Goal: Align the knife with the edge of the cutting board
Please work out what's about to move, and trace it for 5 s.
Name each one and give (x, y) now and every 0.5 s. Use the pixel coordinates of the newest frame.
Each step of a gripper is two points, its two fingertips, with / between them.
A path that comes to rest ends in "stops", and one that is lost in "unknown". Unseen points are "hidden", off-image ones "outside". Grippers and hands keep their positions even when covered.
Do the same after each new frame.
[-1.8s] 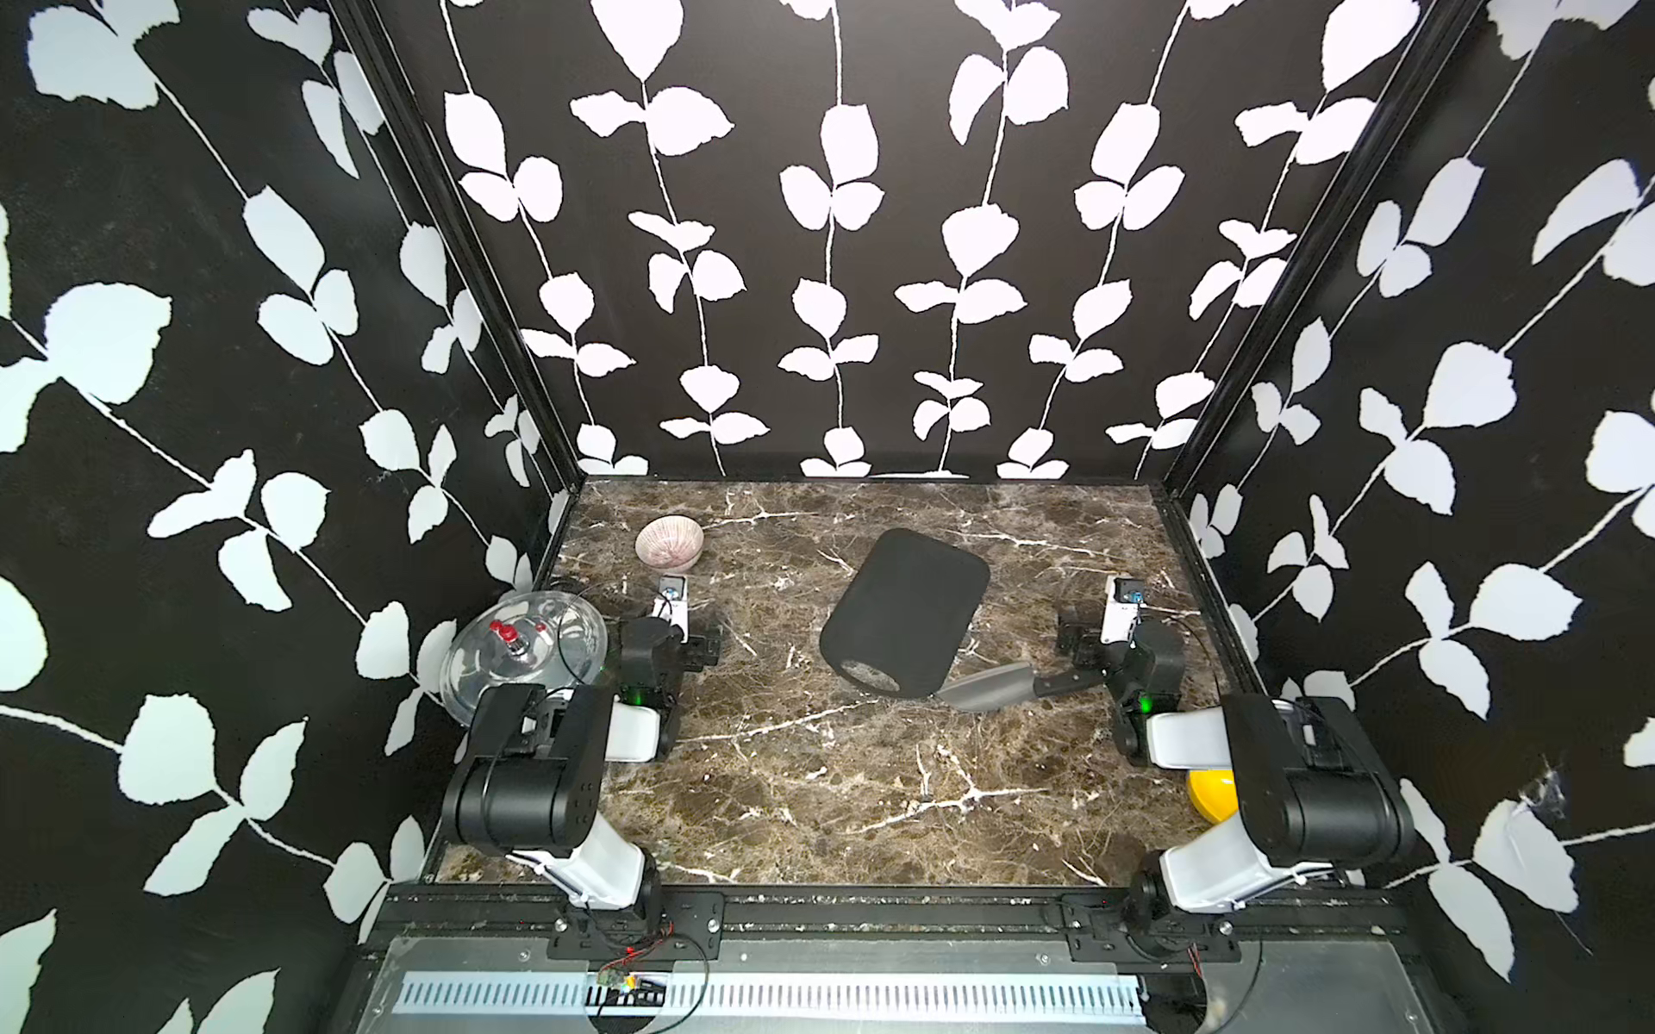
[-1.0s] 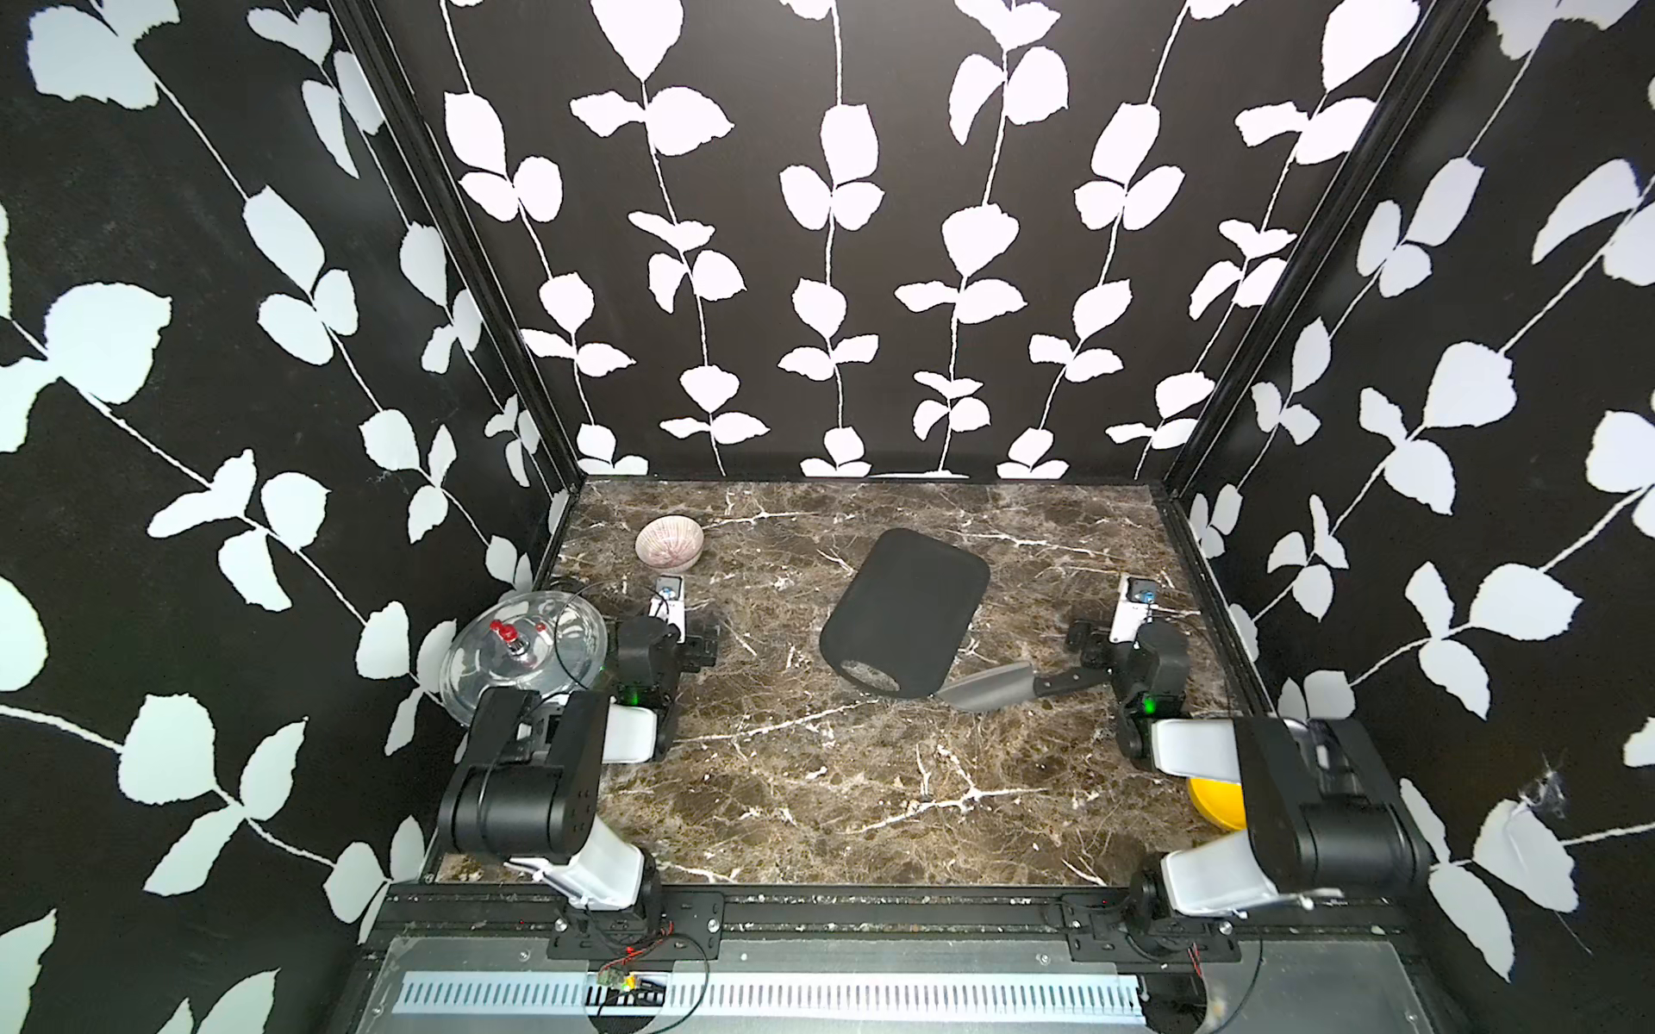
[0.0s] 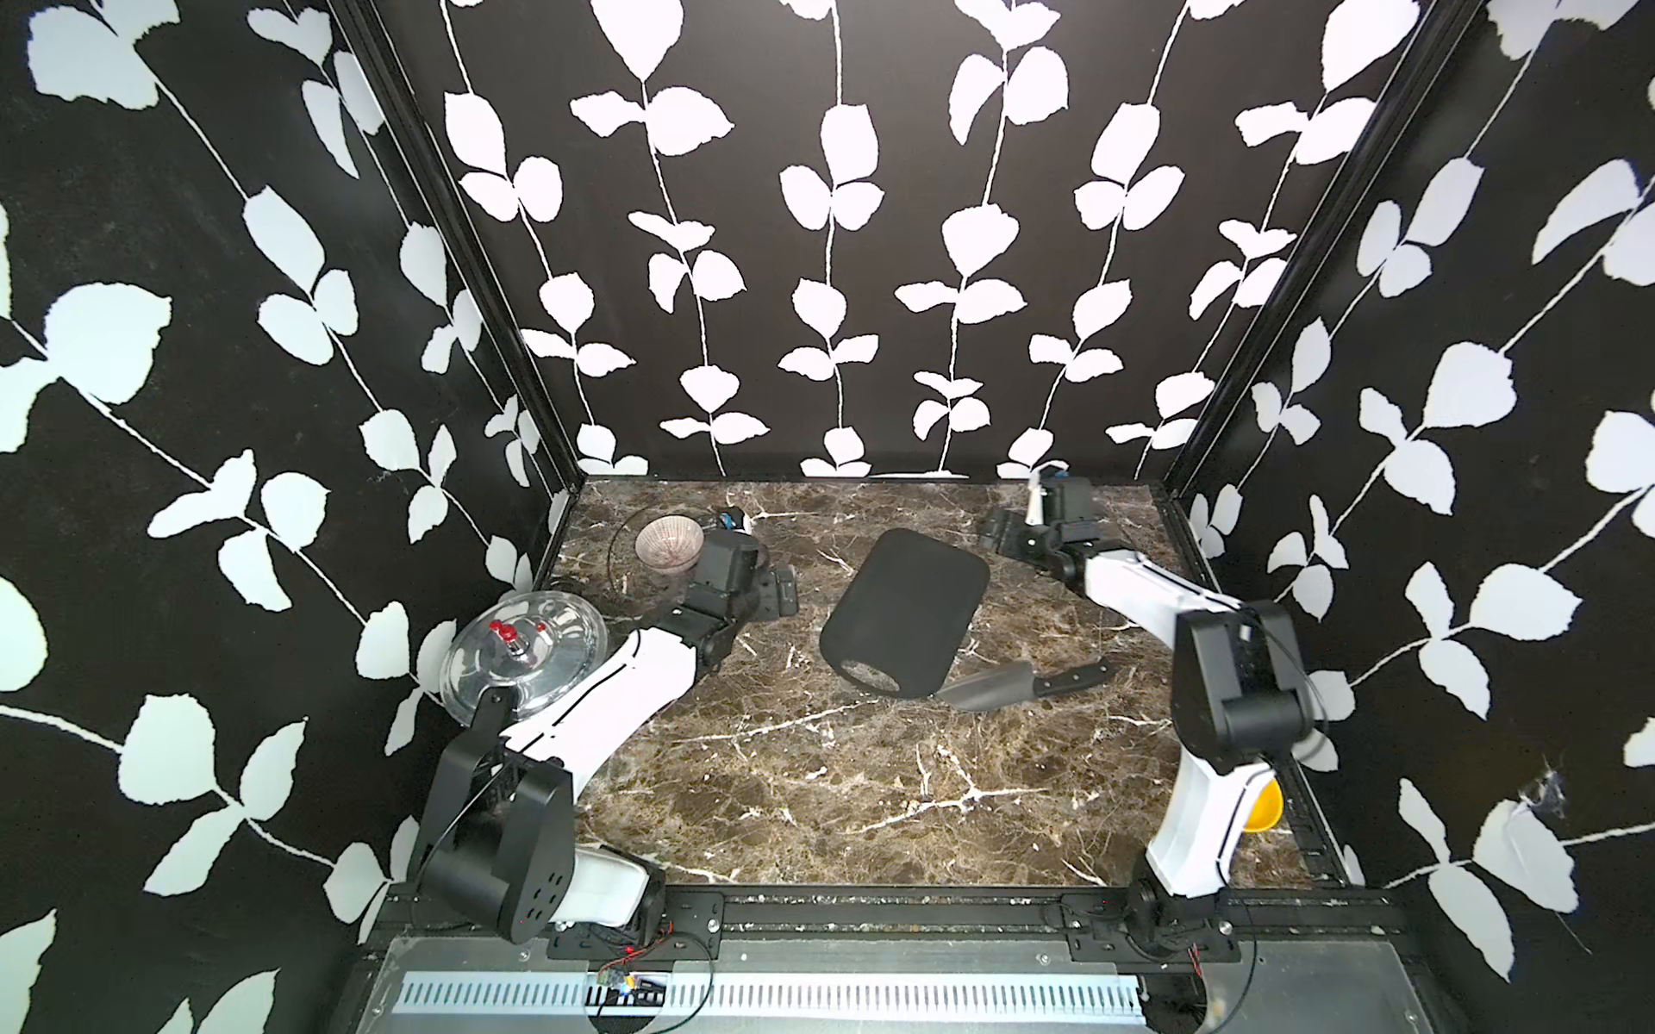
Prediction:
black cutting board: (905, 613) (905, 613) (883, 633) (851, 656) (829, 668) (823, 653) (809, 634) stops
left gripper: (797, 607)/(791, 576) (785, 619)/(782, 583) (787, 635)/(783, 597) (802, 668)/(794, 634) (811, 681)/(802, 651) (806, 649)/(800, 621) (797, 609)/(794, 583) (797, 606)/(794, 580) (790, 610)/(788, 582) (815, 624)/(812, 592) (826, 629)/(825, 596)
right gripper: (980, 538)/(990, 512) (939, 542)/(945, 516) (921, 581)/(926, 552) (898, 615)/(901, 587) (883, 643)/(885, 613) (880, 661)/(883, 627) (866, 684)/(867, 650) (867, 686)/(867, 653) (974, 631)/(980, 598) (1027, 647)/(1036, 615) (1015, 702)/(1025, 668)

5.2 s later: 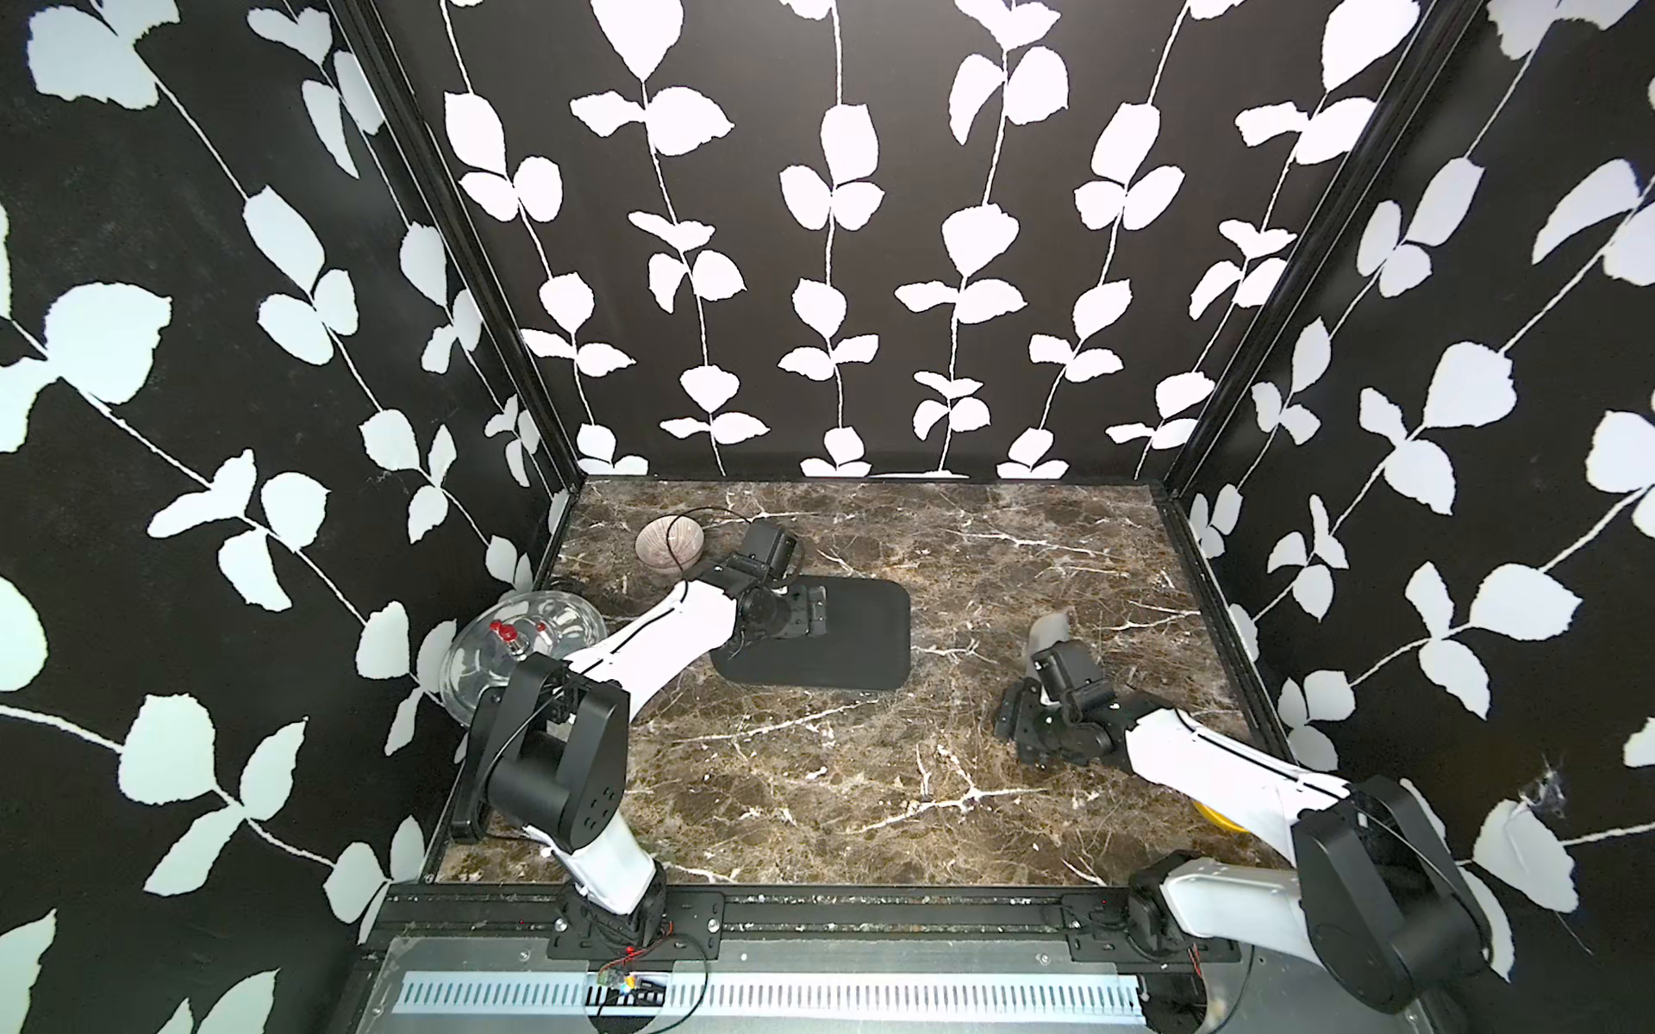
knife with black handle: (1040, 670) (1037, 667) (1037, 667) (1037, 667) (1037, 667) (1010, 663) (954, 637) (893, 622) (865, 643) (870, 662) (873, 662)
left gripper: (825, 628)/(825, 595) (822, 633)/(820, 597) (813, 644)/(809, 605) (809, 644)/(804, 605) (807, 646)/(802, 607) (805, 646)/(801, 607) (800, 647)/(796, 607) (793, 658)/(788, 616) stops
right gripper: (998, 729)/(1009, 693) (993, 711)/(1001, 680) (995, 701)/(1004, 673) (999, 681)/(1012, 659) (1001, 678)/(1016, 657) (977, 673)/(994, 661) (924, 648)/(943, 640) (866, 634)/(887, 629) (834, 663)/(856, 655) (838, 680)/(859, 670) (840, 682)/(861, 672)

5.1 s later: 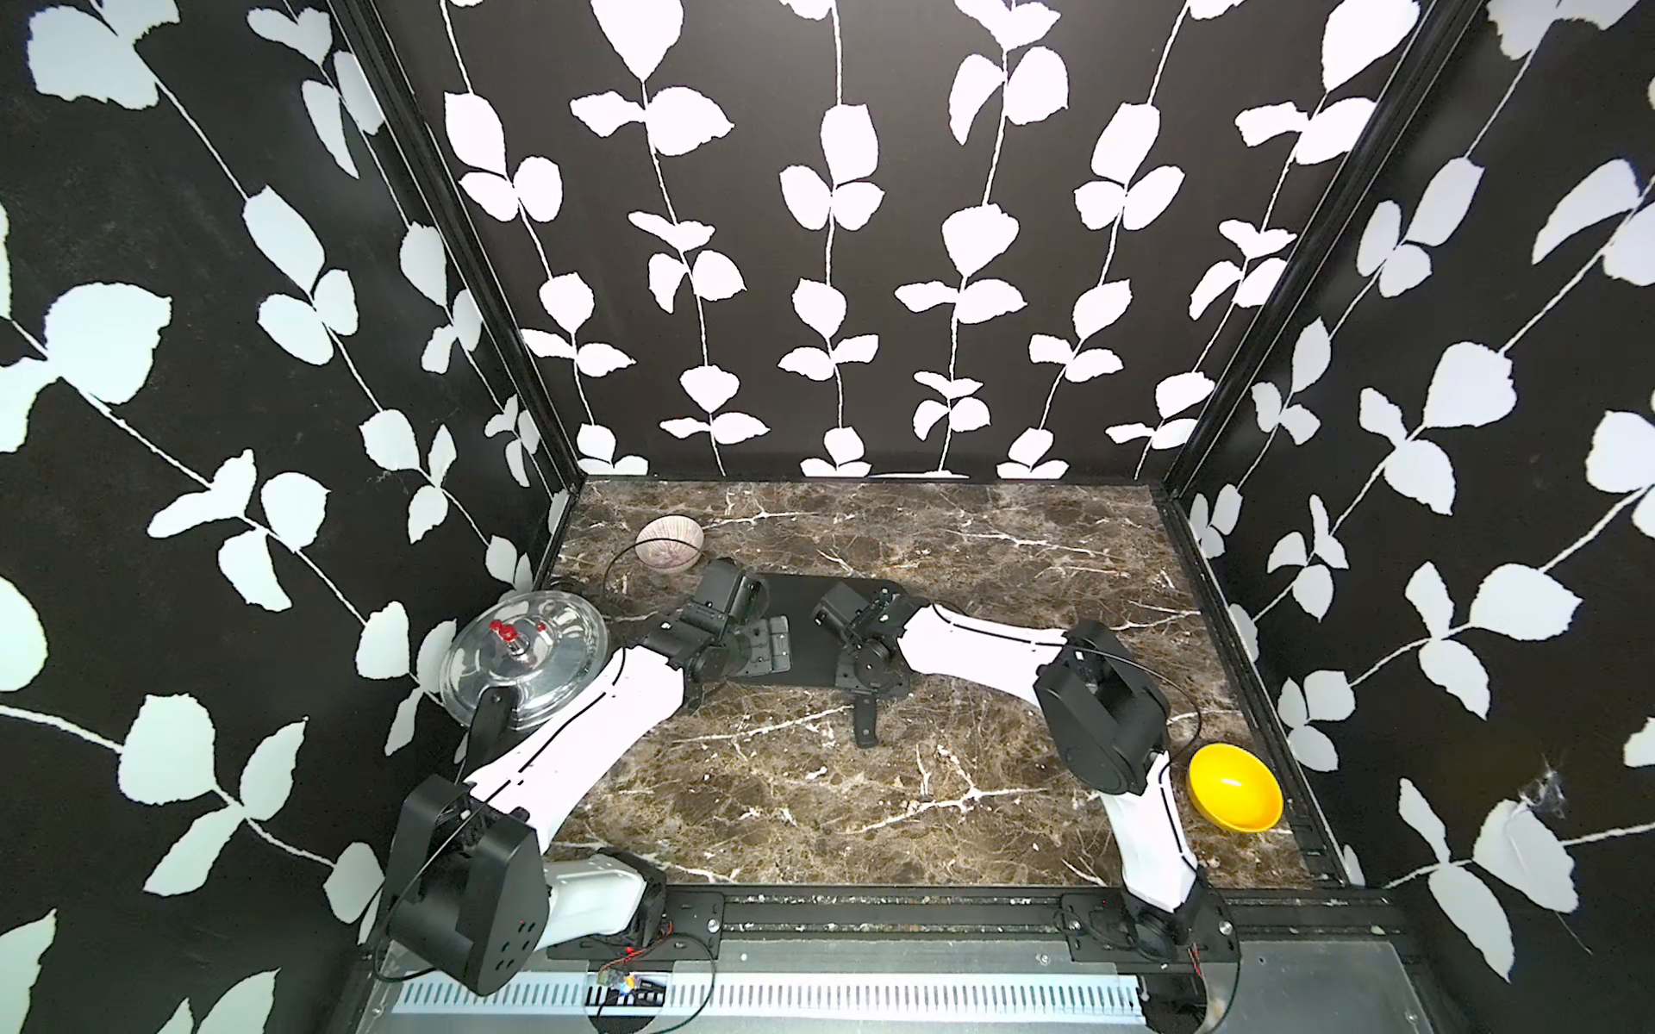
left gripper: (789, 664)/(786, 623) (789, 664)/(786, 623) (789, 664)/(786, 623) (789, 664)/(786, 623) (788, 663)/(785, 622) (779, 656)/(777, 616) (749, 652)/(749, 617) (715, 662)/(718, 633) stops
right gripper: (840, 682)/(861, 672) (843, 677)/(864, 667) (846, 675)/(866, 667) (846, 675)/(866, 667) (848, 670)/(860, 644) (893, 651)/(904, 616) (998, 653)/(1009, 618) (1065, 669)/(1071, 639) (1069, 661)/(1073, 633) (1058, 654)/(1062, 626) (1052, 651)/(1058, 623)

